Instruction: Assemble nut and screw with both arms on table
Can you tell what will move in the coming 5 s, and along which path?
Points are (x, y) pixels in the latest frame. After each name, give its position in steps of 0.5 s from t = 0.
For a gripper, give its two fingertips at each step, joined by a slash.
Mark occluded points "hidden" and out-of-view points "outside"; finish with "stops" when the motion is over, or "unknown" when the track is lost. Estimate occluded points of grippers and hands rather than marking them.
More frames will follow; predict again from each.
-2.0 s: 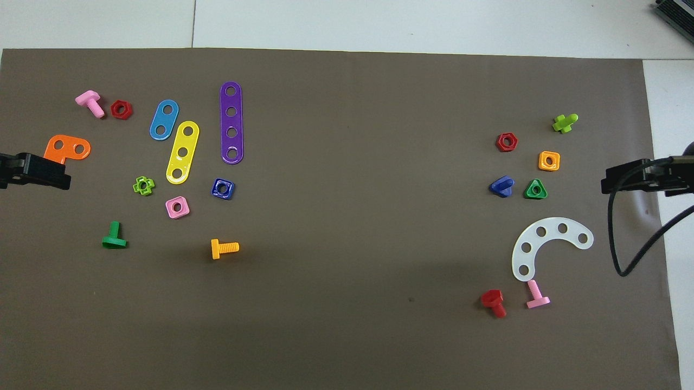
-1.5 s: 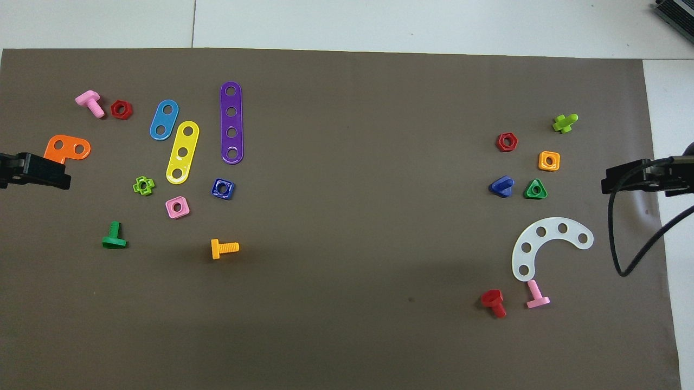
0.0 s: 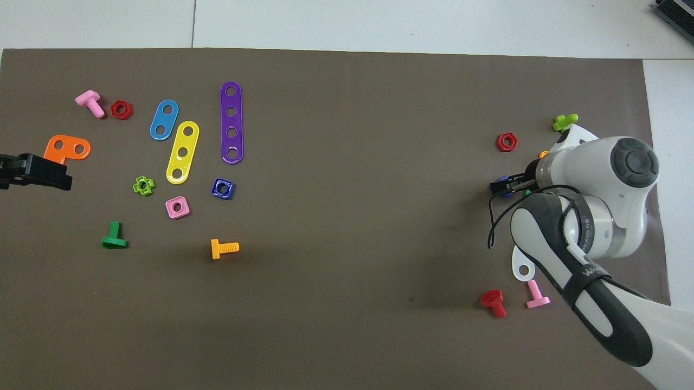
blue triangular-head screw: (502, 186) (502, 186) (502, 186) (503, 186) (484, 172) (451, 163) hidden hidden hidden (319, 190) (319, 190)
robot's left gripper: (63, 183)/(4, 183) (63, 183)/(5, 183) (64, 183)/(5, 183) (64, 183)/(5, 183) (64, 183)/(6, 183) (65, 183)/(7, 183) (66, 183)/(8, 183) (66, 184)/(8, 183) (67, 184)/(9, 183) (74, 183)/(17, 182) (100, 185)/(44, 185)
robot's right gripper: (532, 176)/(496, 186) (524, 179)/(500, 186) (518, 180)/(499, 186) (511, 182)/(504, 184) (509, 170)/(501, 172) (454, 156)/(446, 156) (359, 171)/(351, 170) (323, 189)/(315, 188) (332, 189)/(306, 185) (396, 153)/(354, 139) (494, 161)/(446, 152)

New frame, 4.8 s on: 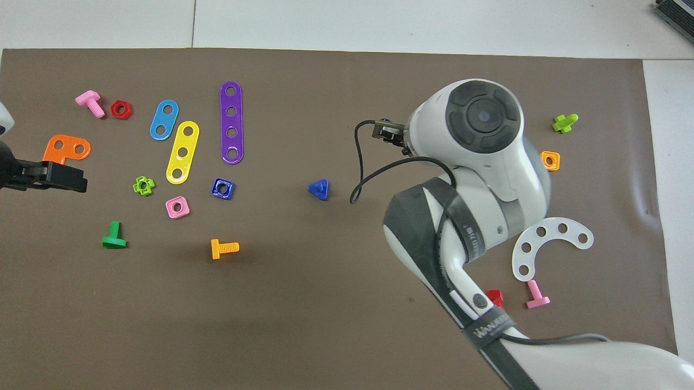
robot's left gripper: (83, 185)/(26, 184) (149, 184)/(97, 185) (196, 170)/(152, 168) (224, 182)/(185, 175) (235, 192)/(201, 182) (235, 193)/(206, 183) (235, 193)/(209, 185) (234, 193)/(210, 186) (232, 193)/(211, 186) (230, 192)/(212, 187) (229, 187)/(211, 182)
robot's right gripper: (462, 153)/(416, 142) (557, 178)/(506, 173) (626, 197)/(575, 194) (661, 189)/(607, 186) outside/(636, 180) (688, 195)/(627, 193) (682, 197)/(621, 194) stops

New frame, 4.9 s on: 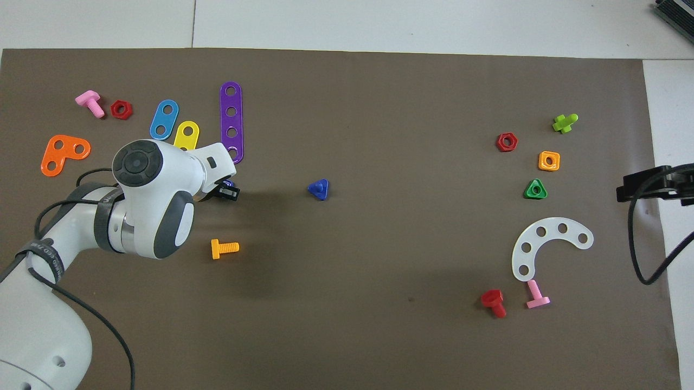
blue square nut: (222, 188) (231, 181) (248, 186) (287, 189) (304, 190) (316, 190) stops
robot's left gripper: (229, 189)/(212, 184) (239, 183)/(220, 180) (268, 186)/(249, 187) (297, 189)/(277, 192) (319, 190)/(299, 194) (327, 190)/(308, 194) (328, 189)/(308, 194) (332, 186)/(312, 191) (331, 180)/(311, 185) (329, 184)/(310, 188) (327, 186)/(308, 191)
robot's right gripper: (682, 198)/(621, 195) (676, 197)/(616, 195) (671, 195)/(611, 193) stops

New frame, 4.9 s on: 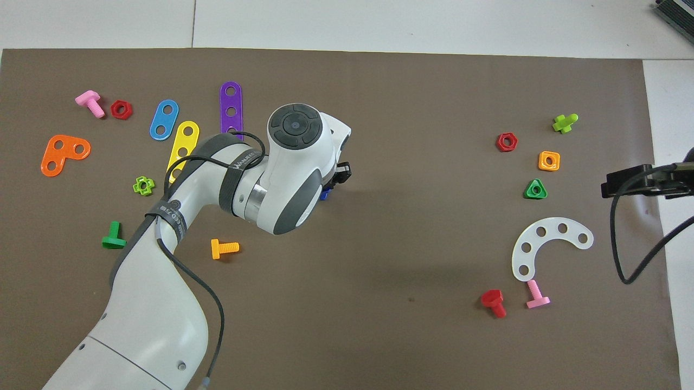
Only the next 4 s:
robot's left gripper: (328, 185)/(309, 190) (327, 189)/(308, 193) (332, 184)/(302, 192) (305, 166)/(273, 174) (238, 157)/(202, 160) (150, 179)/(112, 178) (112, 185)/(59, 183) (95, 187)/(37, 187) (89, 182)/(30, 184)

